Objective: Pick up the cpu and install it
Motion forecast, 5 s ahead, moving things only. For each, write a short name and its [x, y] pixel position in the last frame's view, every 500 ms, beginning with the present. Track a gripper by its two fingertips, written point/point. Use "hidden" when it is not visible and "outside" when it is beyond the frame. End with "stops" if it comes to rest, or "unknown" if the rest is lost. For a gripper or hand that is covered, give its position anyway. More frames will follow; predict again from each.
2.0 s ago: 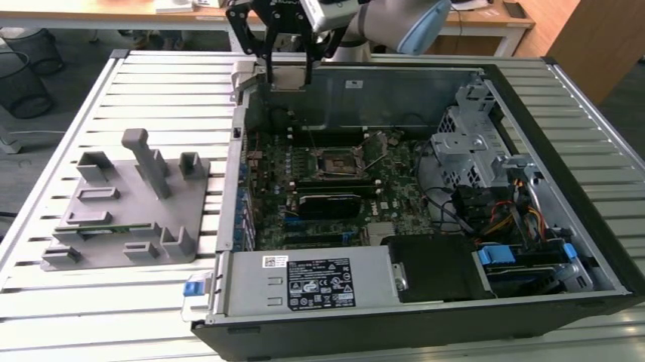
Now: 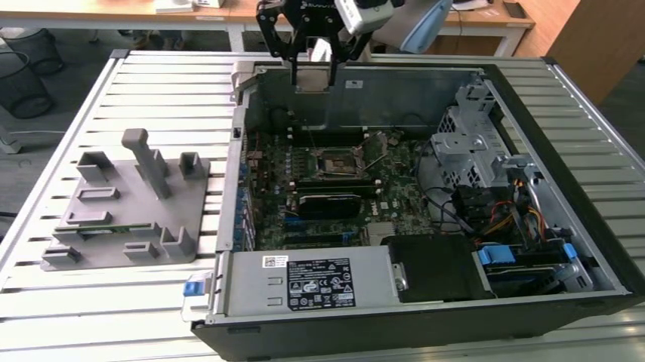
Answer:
square metallic CPU: [312, 79] [317, 80] [320, 81] [324, 81] [325, 82] stops
gripper: [328, 89]/[297, 88] [332, 89]/[301, 88] [336, 90]/[305, 89] [339, 90]/[308, 90] [341, 91]/[310, 90] [341, 92]/[310, 90] [342, 93]/[311, 89] [342, 94]/[312, 89] stops

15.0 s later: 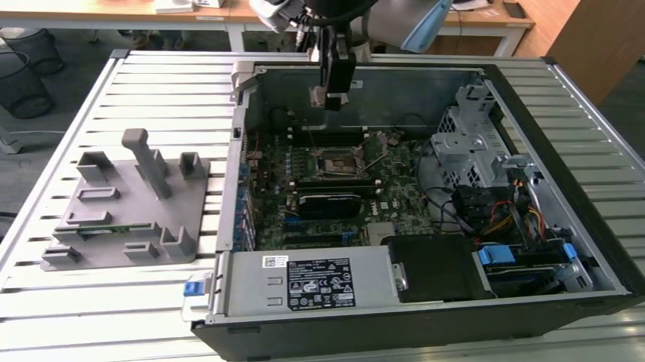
square metallic CPU: [329, 96] [331, 98] [332, 101] [333, 105] [333, 107] [333, 107] [335, 109] [337, 111] [337, 113] stops
gripper: [332, 115]/[328, 95] [334, 117]/[330, 98] [335, 120]/[331, 100] [335, 123]/[331, 104] [336, 125]/[332, 106] [336, 126]/[332, 107] [336, 127]/[332, 108] [339, 129]/[335, 109] [339, 131]/[335, 111] stops

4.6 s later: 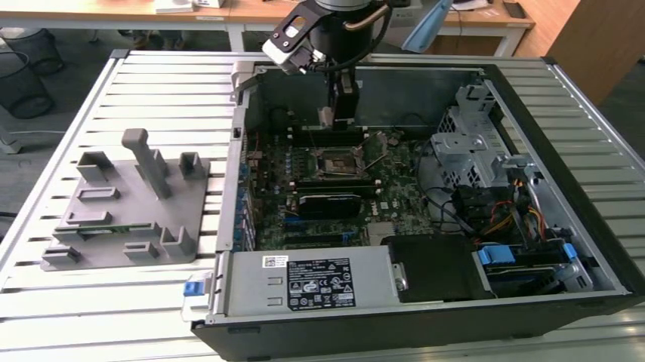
square metallic CPU: [337, 116] [337, 117] [338, 118] [338, 120] [338, 122] [338, 123] [339, 125] [339, 126] [339, 128] stops
gripper: [339, 134]/[335, 114] [340, 135]/[335, 116] [340, 135]/[335, 116] [340, 136]/[335, 116] [340, 138]/[335, 119] [340, 140]/[335, 121] [341, 142]/[336, 123] [341, 142]/[336, 123] [341, 144]/[336, 125] stops

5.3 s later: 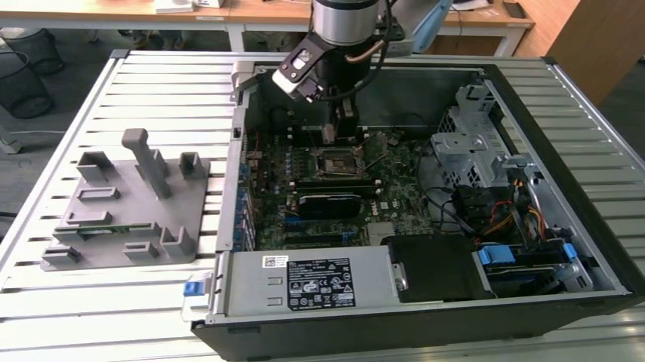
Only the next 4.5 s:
square metallic CPU: [340, 133] [340, 134] [340, 135] [340, 137] [340, 138] [340, 140] [340, 141] [340, 143] stops
gripper: [340, 149]/[336, 130] [340, 151]/[336, 132] [340, 152]/[336, 134] [340, 154]/[336, 135] [340, 155]/[336, 136] [340, 157]/[336, 138] [340, 158]/[335, 140] stops

